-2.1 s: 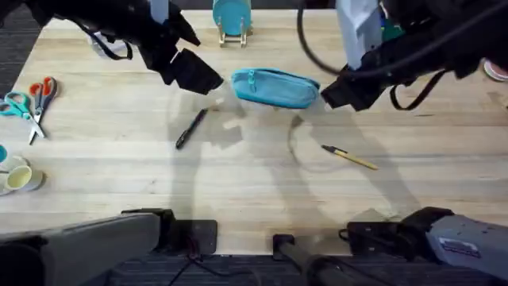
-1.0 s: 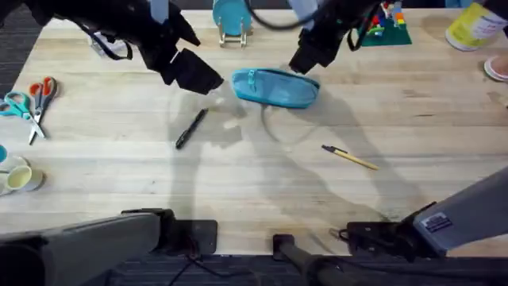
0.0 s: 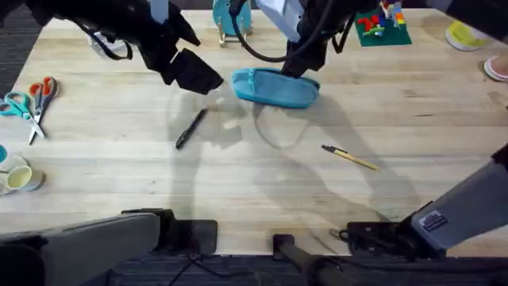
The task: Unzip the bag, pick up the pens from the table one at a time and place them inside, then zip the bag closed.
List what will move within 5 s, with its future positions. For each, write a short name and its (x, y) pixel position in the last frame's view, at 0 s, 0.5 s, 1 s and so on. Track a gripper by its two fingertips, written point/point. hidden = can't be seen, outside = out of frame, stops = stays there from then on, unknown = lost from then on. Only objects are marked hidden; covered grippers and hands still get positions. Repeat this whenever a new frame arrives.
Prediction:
robot's right gripper: (284, 71)/(284, 71) (282, 77)/(282, 77) (281, 85)/(281, 85) (279, 94)/(283, 77) (277, 100)/(285, 71) (277, 98)/(287, 70) (288, 77)/(303, 42) (315, 63)/(342, 22) (341, 70)/(374, 25) (350, 114)/(380, 74) (343, 128)/(375, 97)

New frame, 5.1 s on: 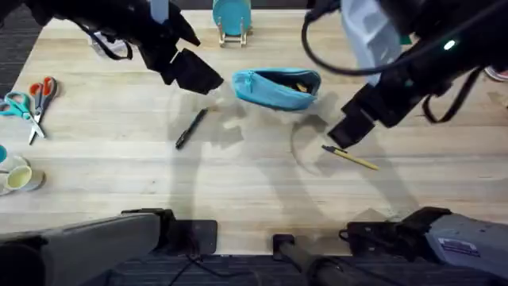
yellow pen with black tip: (349, 157) (349, 157) (349, 157) (348, 161) (343, 170) (341, 165) (338, 123) (332, 61) hidden (321, 83) (316, 87)
robot's right gripper: (340, 133)/(372, 105) (329, 152)/(361, 131) (327, 158)/(358, 140) (324, 167)/(357, 154) (334, 166)/(345, 162) (338, 165)/(338, 165) (345, 119)/(345, 119) (334, 45)/(334, 45) (297, 55)/(297, 55) (298, 74)/(298, 73) (302, 78)/(302, 78)

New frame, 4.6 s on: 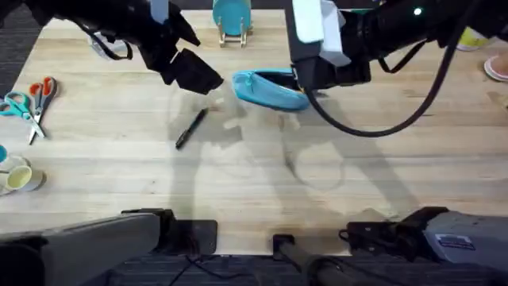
yellow pen with black tip: (321, 83) (315, 87) (308, 91) (305, 94) stops
robot's left gripper: (201, 44)/(221, 77) (201, 44)/(221, 77) (201, 44)/(221, 77) (201, 44)/(221, 77) (201, 44)/(221, 77) (201, 44)/(221, 77) (201, 44)/(221, 77) (201, 44)/(221, 77) (197, 59)/(219, 88) (164, 83)/(197, 103) (157, 84)/(192, 103)
robot's right gripper: (301, 76)/(301, 75) (301, 79)/(301, 78) (295, 85)/(295, 85) (293, 92)/(293, 81) (294, 104)/(293, 69) (294, 93)/(301, 55) (316, 63)/(345, 23) (328, 74)/(363, 37) stops

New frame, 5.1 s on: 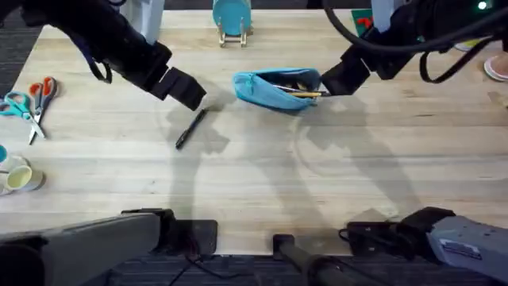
black pen: (192, 128) (192, 128) (192, 128) (192, 128) (192, 128) (192, 128) (192, 127) (191, 127) (192, 115) (211, 76) (257, 41)
robot's left gripper: (160, 84)/(194, 102) (168, 83)/(201, 100) (169, 94)/(201, 106) (171, 90)/(203, 102) (178, 110)/(208, 121) (180, 117)/(209, 128) (181, 117)/(210, 128) (188, 119)/(201, 124) (196, 119)/(196, 119) (204, 67)/(204, 67) (267, 33)/(267, 33)
robot's right gripper: (327, 73)/(363, 38) (327, 73)/(363, 38) (327, 73)/(363, 38) (327, 73)/(363, 38) (327, 73)/(363, 38) (327, 73)/(363, 37) (327, 73)/(363, 37) (327, 73)/(363, 37) (328, 75)/(363, 38) (348, 74)/(392, 37) (382, 82)/(438, 40)

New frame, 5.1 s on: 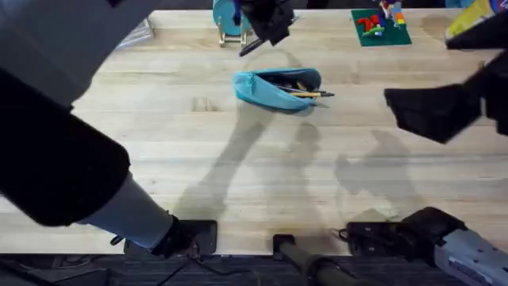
black pen: (269, 37) (317, 45) (332, 60) (309, 77) (291, 85) (286, 87) stops
robot's left gripper: (276, 33)/(276, 33) (322, 43)/(322, 43) (336, 60)/(336, 60) (323, 80)/(323, 80) (290, 93)/(290, 93) (288, 83)/(291, 100) (289, 76)/(293, 105) (286, 28)/(293, 68) (240, 7)/(256, 46) outside/(218, 25) (175, 43)/(198, 72)
robot's right gripper: (389, 87)/(448, 43) (394, 93)/(453, 49) (394, 93)/(453, 49) (395, 93)/(453, 49) (394, 93)/(453, 49) (394, 93)/(453, 49) (394, 93)/(453, 49) (394, 93)/(453, 49) (394, 93)/(454, 48) (395, 87)/(455, 41) (372, 84)/(424, 42)

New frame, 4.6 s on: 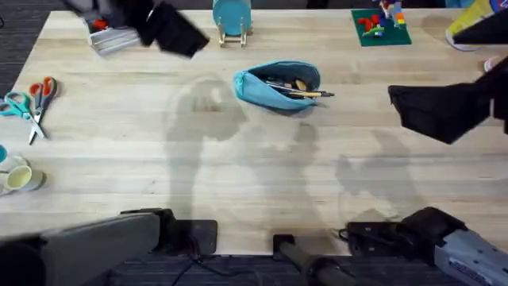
robot's left gripper: outside/(207, 35) (174, 45)/(197, 72) (182, 67)/(198, 101) stops
robot's right gripper: (394, 84)/(454, 37) (369, 84)/(419, 44) (363, 81)/(412, 42) (346, 74)/(393, 55) (330, 53)/(367, 84) (326, 45)/(359, 84) (246, 45)/(290, 68) (225, 71)/(265, 89) (220, 73)/(258, 92) (218, 69)/(253, 88) (217, 58)/(251, 76)

